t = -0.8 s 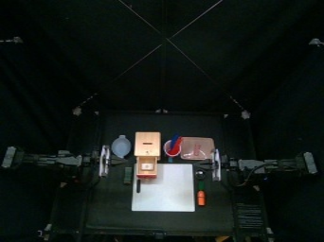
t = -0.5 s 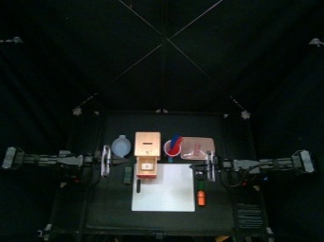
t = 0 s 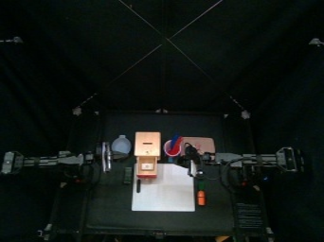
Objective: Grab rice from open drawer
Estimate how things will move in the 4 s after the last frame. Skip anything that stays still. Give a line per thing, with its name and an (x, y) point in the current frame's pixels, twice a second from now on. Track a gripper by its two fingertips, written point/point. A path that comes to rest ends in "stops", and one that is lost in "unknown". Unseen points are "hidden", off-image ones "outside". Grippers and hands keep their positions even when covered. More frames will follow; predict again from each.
left gripper: (129, 154)/(129, 156) (127, 149)/(127, 150) (126, 146)/(126, 148) stops
right gripper: (173, 161)/(173, 163) (157, 159)/(156, 165) (146, 160)/(145, 170) (145, 160)/(144, 171) (145, 162)/(144, 171) stops

